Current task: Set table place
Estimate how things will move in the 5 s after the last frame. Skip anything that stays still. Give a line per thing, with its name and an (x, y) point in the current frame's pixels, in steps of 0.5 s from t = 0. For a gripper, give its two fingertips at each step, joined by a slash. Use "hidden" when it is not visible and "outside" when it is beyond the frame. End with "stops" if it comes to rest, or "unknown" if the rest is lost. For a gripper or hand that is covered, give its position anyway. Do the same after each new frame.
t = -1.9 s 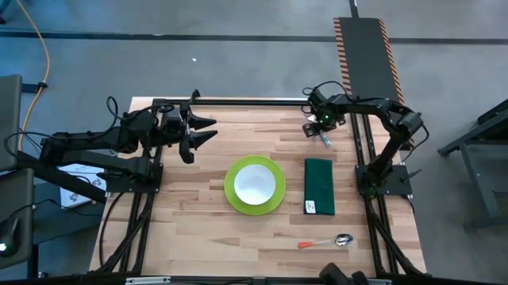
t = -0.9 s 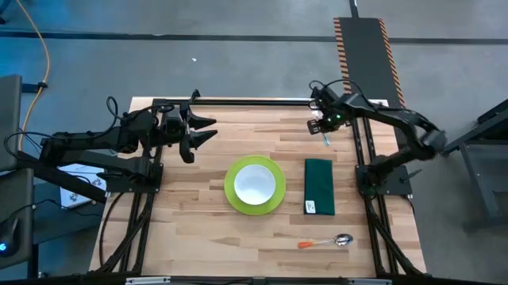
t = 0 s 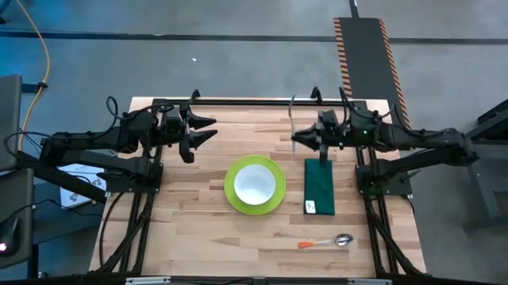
fork with light blue handle: (292, 125) (292, 134) (292, 140) (292, 145) (292, 150) (296, 162) (296, 176) (295, 182) (294, 184) stops
robot's right gripper: (292, 137)/(292, 137) (290, 147)/(290, 147) (290, 148)/(290, 148) (290, 148)/(290, 148) (294, 159)/(294, 159) (300, 177)/(300, 177) (300, 184)/(300, 184) (295, 192)/(295, 192) (294, 193)/(294, 193) stops

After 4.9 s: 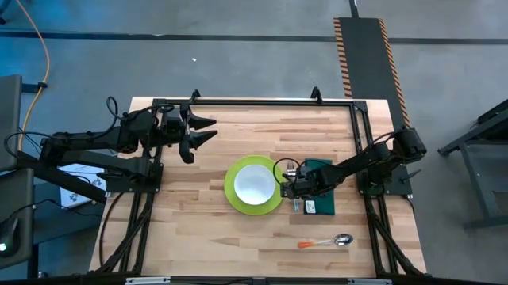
robot's right gripper: (292, 195)/(295, 195) (291, 194)/(296, 194) (298, 187)/(303, 186) (299, 167)/(303, 165) (307, 153)/(309, 150) (311, 147)/(312, 142) (311, 146)/(312, 142) (311, 146)/(312, 141) (311, 146)/(312, 141) (311, 149)/(312, 144) (308, 160)/(308, 154)

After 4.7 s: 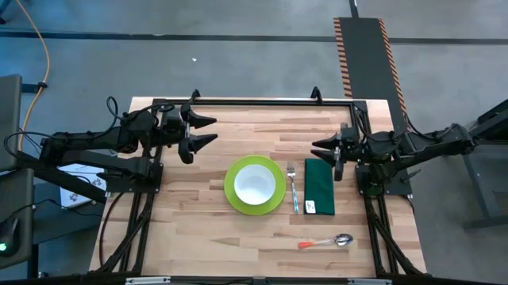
robot's right gripper: (311, 151)/(312, 145) (301, 172)/(301, 166) (303, 198)/(302, 194) (317, 236)/(320, 235) (325, 253)/(330, 253) (324, 249)/(330, 249) (330, 247)/(336, 246) (338, 249)/(344, 247) (346, 258)/(352, 256) (345, 245)/(352, 244) (340, 230)/(346, 229)

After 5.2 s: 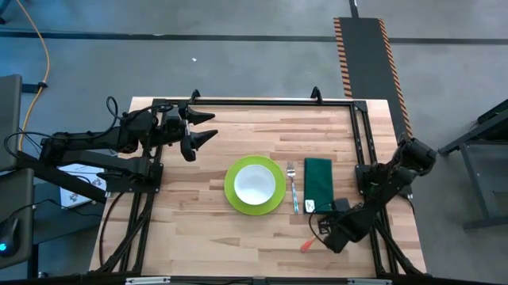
robot's right gripper: (336, 224)/(342, 224) (319, 238)/(325, 238) (315, 230)/(321, 230) (321, 232)/(328, 233) (320, 233)/(326, 233) (316, 228)/(326, 229) (316, 231)/(329, 232) (321, 233)/(334, 234) (321, 232)/(333, 233) (322, 230)/(327, 231) (323, 231)/(326, 231)

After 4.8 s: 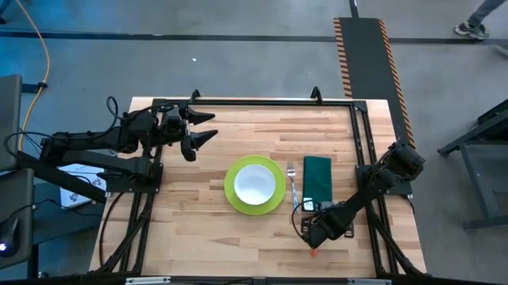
spoon with orange handle: (321, 230) (324, 231) (321, 226) (318, 221) (301, 193) (296, 168) (293, 165) (283, 177) (274, 185) (270, 185) (265, 185)
robot's left gripper: (215, 116)/(218, 130) (215, 116)/(218, 130) (215, 116)/(218, 130) (217, 123)/(217, 137) (220, 145)/(216, 159) (229, 140)/(230, 155) (229, 139)/(230, 153) (229, 139)/(230, 154) (224, 137)/(224, 152) (213, 131)/(213, 146) (213, 132)/(213, 147)
robot's right gripper: (323, 231)/(326, 231) (325, 231)/(326, 231) (332, 241)/(332, 241) (327, 230)/(327, 230) (296, 193)/(296, 193) (295, 166)/(295, 166) (294, 166)/(294, 166) (281, 186)/(281, 186) (274, 186)/(274, 186) (273, 183)/(273, 183) (272, 184)/(272, 182)

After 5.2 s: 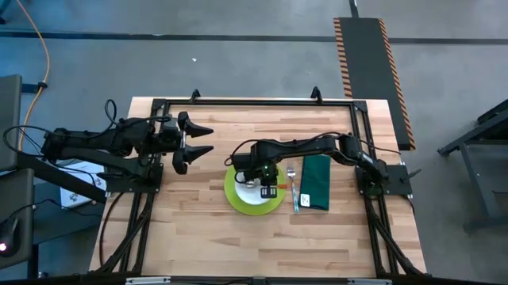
robot's left gripper: (213, 132)/(213, 147) (213, 130)/(213, 146) (206, 123)/(207, 138) (205, 120)/(207, 135) (205, 120)/(207, 134) (205, 119)/(207, 133) (205, 119)/(207, 133) (205, 119)/(207, 134) (208, 129)/(208, 145) (208, 129)/(208, 146) (208, 144)/(208, 145)
robot's right gripper: (271, 184)/(271, 181) (278, 177)/(277, 174) (317, 175)/(318, 172) (308, 177)/(308, 177) (312, 190)/(312, 190) (320, 193)/(320, 193) (322, 195)/(322, 195) (294, 169)/(294, 169) (302, 142)/(302, 142) stops

